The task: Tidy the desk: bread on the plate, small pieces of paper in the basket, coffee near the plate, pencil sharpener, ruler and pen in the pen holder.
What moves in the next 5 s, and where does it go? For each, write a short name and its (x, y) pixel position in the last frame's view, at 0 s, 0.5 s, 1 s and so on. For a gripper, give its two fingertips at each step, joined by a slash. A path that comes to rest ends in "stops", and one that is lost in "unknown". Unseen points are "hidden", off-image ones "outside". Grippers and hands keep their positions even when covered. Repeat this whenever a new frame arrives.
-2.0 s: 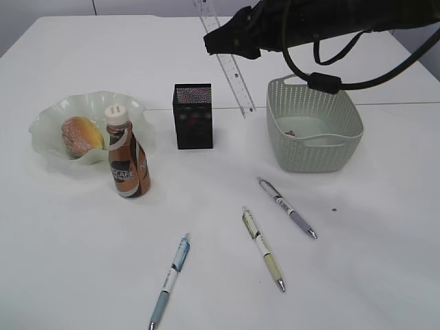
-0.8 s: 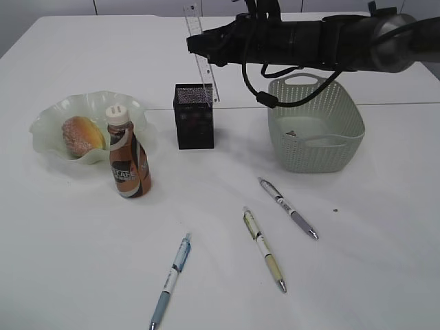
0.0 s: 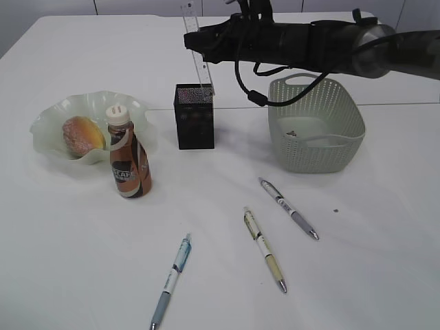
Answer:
clear plastic ruler: (197, 51) (197, 46) (195, 44) (192, 47) (192, 53) (192, 56) (189, 78) (186, 105) stops
robot's right gripper: (188, 40)/(198, 35) (186, 26)/(196, 21) (184, 31)/(194, 26) (182, 36)/(192, 32) (182, 44)/(192, 39) (182, 44)/(192, 40) (182, 50)/(193, 45) (181, 51)/(196, 45) (190, 61)/(206, 59) (201, 66)/(222, 66) (219, 109)/(243, 105)

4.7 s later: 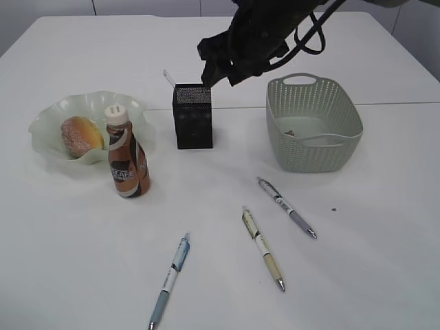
robot's right gripper: (206, 83)/(227, 81) (221, 112)/(245, 107) (243, 115)/(268, 108) (274, 168)/(298, 157) (283, 176)/(306, 163) (268, 180)/(290, 168) (259, 186)/(280, 174) (258, 196)/(278, 184) (263, 191)/(283, 181) stops

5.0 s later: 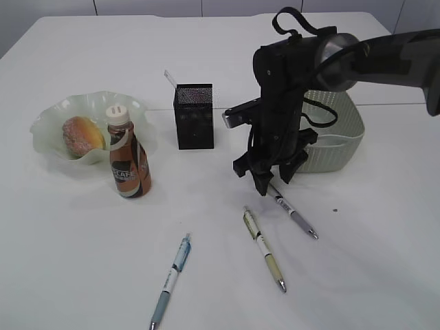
grey and white pen: (288, 208) (288, 208) (288, 208) (288, 208) (288, 208) (288, 208) (289, 209) (284, 212) (279, 192) (244, 123) (213, 64)
robot's right gripper: (263, 192)/(283, 182) (262, 171)/(283, 162) (260, 178)/(281, 169) (266, 193)/(287, 184) (266, 198)/(287, 188) (264, 201)/(285, 192) (265, 211)/(285, 202) (274, 209)/(279, 206) (271, 192)/(275, 190) (239, 127)/(244, 126) (214, 49)/(218, 49)

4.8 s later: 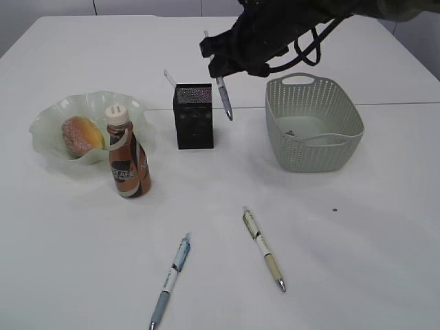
grey and white pen: (219, 76) (205, 46) (208, 43) (204, 62) (203, 73) (190, 108) stops
robot's right gripper: (215, 77)/(219, 77) (203, 39)/(206, 39) (203, 39)/(207, 40) (200, 59)/(203, 60) (198, 61)/(204, 61) (192, 60)/(205, 61) (205, 70)/(220, 71) (244, 97)/(262, 94) (259, 114)/(279, 110) (248, 182)/(268, 174) (245, 215)/(265, 207)

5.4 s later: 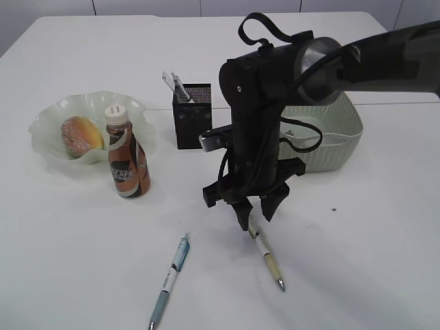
yellow-green and white pen: (264, 249) (264, 249) (264, 249) (263, 247) (260, 240) (256, 233) (244, 149) (231, 72) (222, 43) (222, 50) (219, 59)
robot's right gripper: (244, 227)/(264, 219) (237, 223)/(257, 215) (239, 232)/(258, 224) (242, 231)/(254, 226) (243, 234)/(253, 230) (244, 229)/(250, 227) (233, 135)/(239, 135) (228, 51)/(233, 52) (224, 19)/(229, 20) (223, 31)/(228, 33) (224, 43)/(228, 44)

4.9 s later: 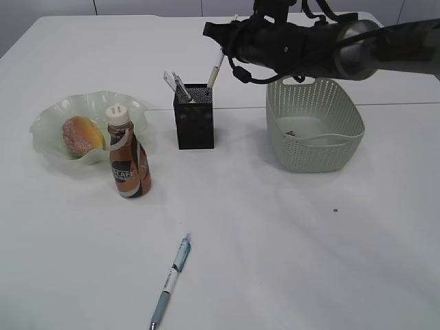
yellow-green and white pen: (221, 55) (211, 73) (201, 90) (190, 108) (190, 109) (190, 109) (190, 109) hidden hidden hidden hidden
robot's right gripper: (224, 39)/(228, 41) (223, 45)/(228, 47) (217, 47)/(222, 49) (212, 48)/(225, 53) (216, 76)/(232, 79) (223, 95)/(243, 96) (171, 140)/(195, 138) (144, 197)/(169, 202) (151, 240)/(174, 244) (159, 255)/(180, 258) (164, 253)/(184, 255)

